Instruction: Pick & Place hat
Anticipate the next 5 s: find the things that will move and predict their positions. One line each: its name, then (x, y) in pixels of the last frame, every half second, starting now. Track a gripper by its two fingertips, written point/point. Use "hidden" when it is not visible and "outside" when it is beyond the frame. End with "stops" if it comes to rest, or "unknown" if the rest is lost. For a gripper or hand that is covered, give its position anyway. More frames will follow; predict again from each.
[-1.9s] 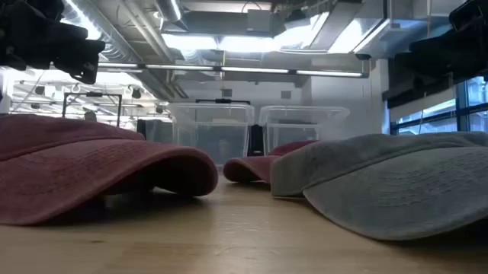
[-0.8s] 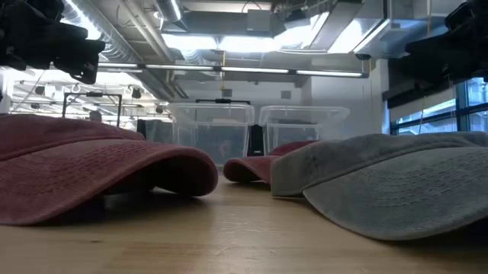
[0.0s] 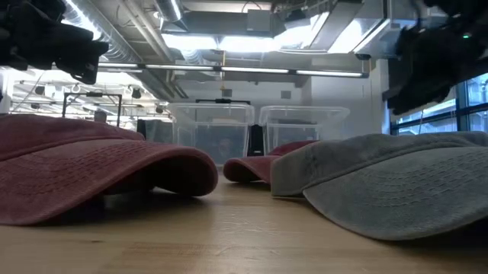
grey baseball cap: hidden hidden hidden hidden hidden (421, 129) (364, 50) (319, 70) (297, 101) (295, 125) (296, 130)
robot's right gripper: (394, 111)/(394, 117) (414, 130)/(403, 131) (423, 183)/(408, 179) (426, 189)/(418, 188) (420, 163)/(419, 163) (421, 103)/(421, 103) (365, 18)/(365, 18) (311, 31)/(311, 31) (296, 81)/(296, 81) (294, 113)/(294, 111) (297, 108)/(297, 104)

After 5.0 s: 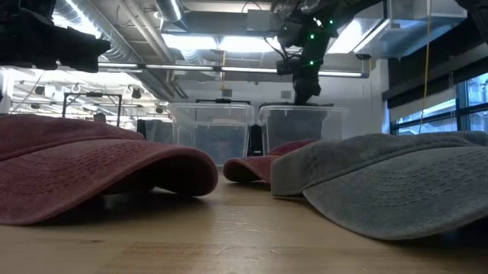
robot's right gripper: (297, 108)/(297, 104) (295, 90)/(295, 86) (295, 73)/(296, 69) (303, 49)/(303, 54) (329, 48)/(324, 57) (378, 94)/(370, 99) (380, 89)/(371, 94) (335, 46)/(335, 51) (294, 71)/(300, 76) (275, 95)/(285, 99) (273, 114)/(284, 115)

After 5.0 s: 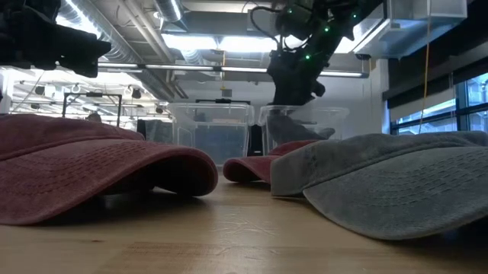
grey baseball cap: (296, 135) (299, 137) (304, 108) (301, 108) (297, 121) (296, 129) stops
robot's left gripper: (110, 47)/(97, 41) (110, 47)/(97, 41) (110, 47)/(97, 41) (110, 47)/(97, 41) (113, 49)/(102, 44) (113, 49)/(102, 44) (113, 49)/(102, 44) (111, 48)/(99, 42) (125, 57)/(116, 48) (128, 61)/(119, 47) (117, 94)/(117, 91)
robot's right gripper: (273, 114)/(284, 115) (285, 120)/(287, 120) (293, 69)/(293, 69) (288, 69)/(287, 69) (286, 111)/(286, 111) (291, 112)/(289, 109) (290, 95)/(286, 89) (304, 52)/(302, 56) (333, 68)/(332, 73) (367, 81)/(363, 89) (364, 90)/(365, 94)

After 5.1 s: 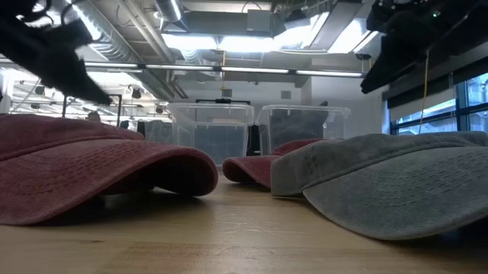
grey baseball cap: hidden hidden hidden hidden hidden (255, 50) (263, 57) (275, 52) (302, 16) hidden hidden
clear plastic bin: (212, 135) (212, 135) (214, 135) (219, 135) (225, 135) stops
robot's left gripper: (111, 106)/(112, 106) (93, 143)/(99, 150) (94, 156)/(96, 157) (140, 77)/(140, 77) (205, 3)/(205, 3) (258, 16)/(258, 16) (267, 9)/(267, 10) (268, 6)/(267, 8) outside outside outside
robot's right gripper: (362, 87)/(362, 91) (355, 83)/(355, 86) (356, 84)/(354, 86) (353, 81)/(351, 83) outside/(313, 15) (305, 6)/(301, 32) (299, 27)/(297, 43) (301, 20)/(300, 21) outside outside outside

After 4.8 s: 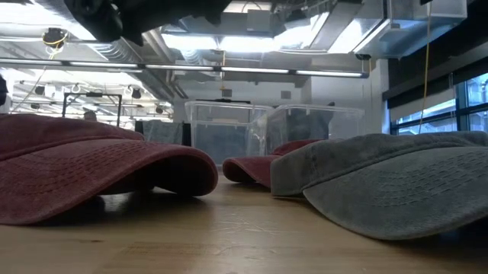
grey baseball cap: hidden hidden hidden (258, 1) (262, 1) (267, 4) (271, 11) (270, 28) (269, 36) (269, 35) (266, 33)
robot's left gripper: outside outside outside outside outside outside outside (246, 8)/(245, 7) (245, 16)/(244, 15) stops
robot's right gripper: outside outside outside outside outside outside outside/(322, 6) outside outside outside/(252, 11) (264, 7)/(263, 8)

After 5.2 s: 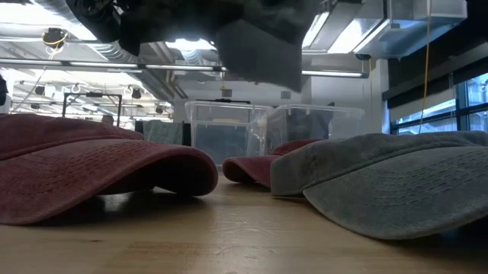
grey baseball cap: (265, 32) (289, 24) (309, 48) (308, 63) (306, 98) (305, 116) (305, 119) stops
robot's left gripper: (246, 11)/(242, 8) outside (218, 9)/outside (216, 18)/(206, 8) (213, 26)/(202, 16) (211, 32)/(200, 22) (211, 32)/(200, 21) (211, 32)/(200, 21) (209, 35)/(199, 23) (205, 40)/(195, 26) (191, 38)/(176, 15)
robot's right gripper: (273, 4)/(272, 5) outside (309, 19)/(310, 20) (307, 38)/(307, 38) (299, 75)/(300, 75) (307, 96)/(308, 96) (310, 101)/(314, 99) (308, 101)/(316, 97) (299, 70)/(308, 72) (311, 49)/(315, 56) (337, 70)/(339, 77)

